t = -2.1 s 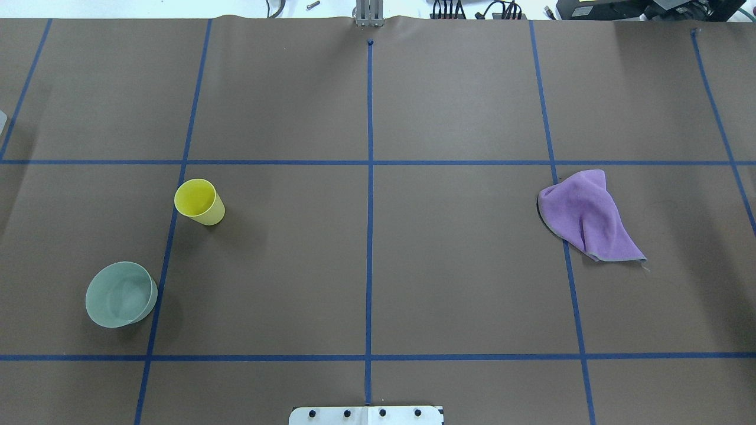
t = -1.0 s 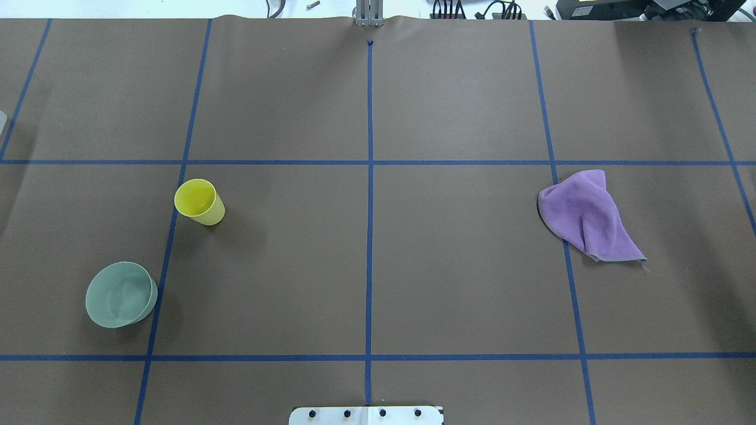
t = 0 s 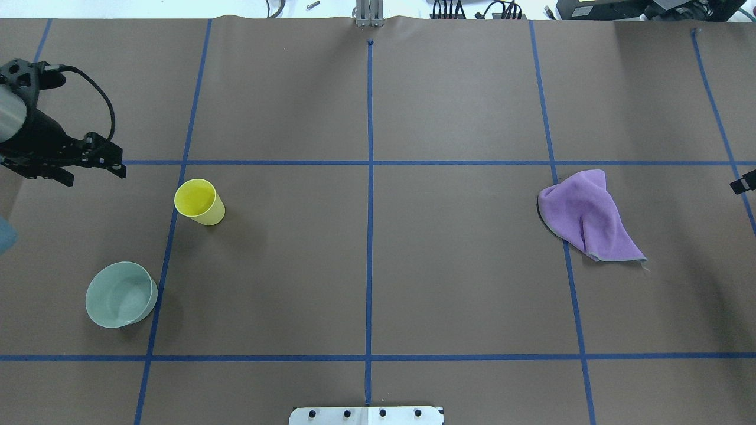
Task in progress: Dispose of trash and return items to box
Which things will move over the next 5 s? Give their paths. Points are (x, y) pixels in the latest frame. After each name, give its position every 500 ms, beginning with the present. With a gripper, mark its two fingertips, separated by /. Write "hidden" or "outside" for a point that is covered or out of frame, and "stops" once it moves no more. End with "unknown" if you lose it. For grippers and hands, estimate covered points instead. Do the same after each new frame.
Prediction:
yellow cup: (200, 202) (200, 202) (200, 202) (200, 202) (179, 181) (157, 159) hidden hidden hidden hidden hidden
purple cloth: (588, 216) (588, 216) (588, 216) (588, 216) (588, 216) (588, 216) (587, 216) (584, 215) (640, 168) hidden hidden
robot's left gripper: (72, 180)/(121, 173) (121, 190)/(168, 185) (144, 209)/(188, 206) (160, 214)/(190, 211) (179, 213)/(181, 213) (157, 179)/(158, 179) (48, 133)/(50, 133) outside outside outside outside
robot's right gripper: (735, 188)/outside (681, 182)/(722, 169) (653, 177)/(693, 164) (640, 174)/(679, 161) (626, 177)/(664, 165) (604, 179)/(641, 166) (576, 194)/(612, 184) (581, 197)/(592, 194) (638, 151)/(639, 151) outside outside

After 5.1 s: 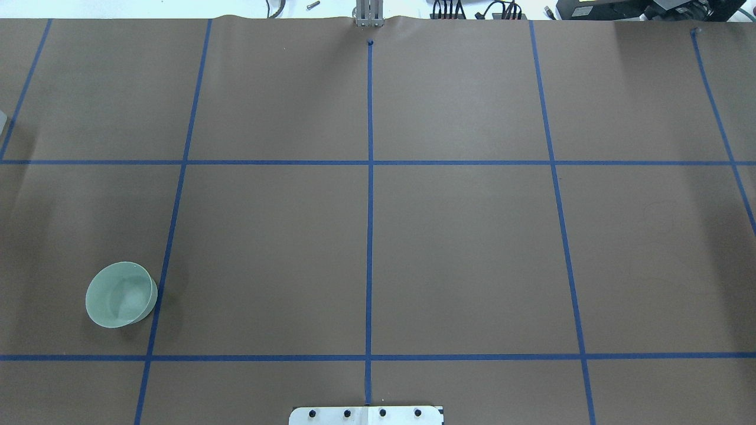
pale green bowl: (121, 294) (121, 294) (121, 294) (121, 294) (121, 294) (121, 294) (120, 293) (120, 287) (119, 282) (96, 260) hidden
robot's left gripper: outside outside outside outside outside/(5, 173) (42, 258)/(90, 251) (63, 286)/(107, 281) (73, 292)/(108, 288) (92, 294)/(103, 293) (79, 270)/(81, 270) outside

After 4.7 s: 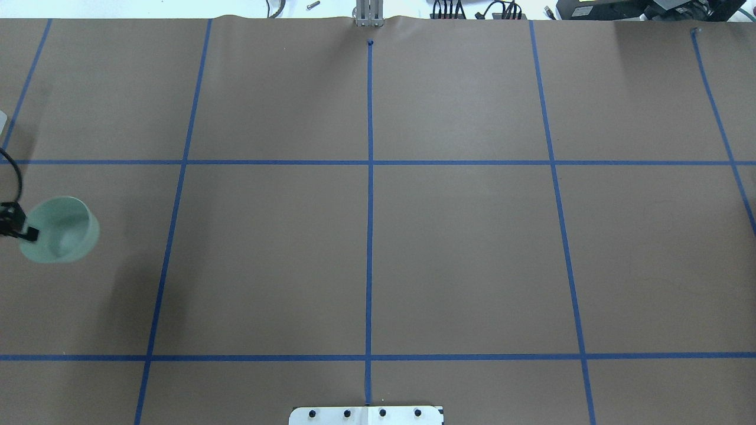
robot's left gripper: (37, 238)/(38, 238) outside outside outside outside outside outside outside outside outside outside
robot's right gripper: outside outside outside outside outside (754, 160)/outside (750, 159)/outside (748, 160)/outside (741, 162)/outside (736, 162)/outside (727, 169)/outside

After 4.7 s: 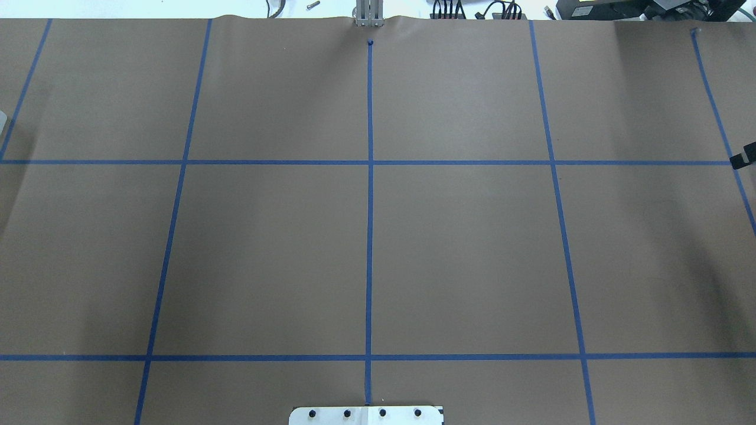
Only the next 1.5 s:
robot's right gripper: (734, 164)/outside (724, 169)/outside (722, 168)/outside (716, 158)/outside

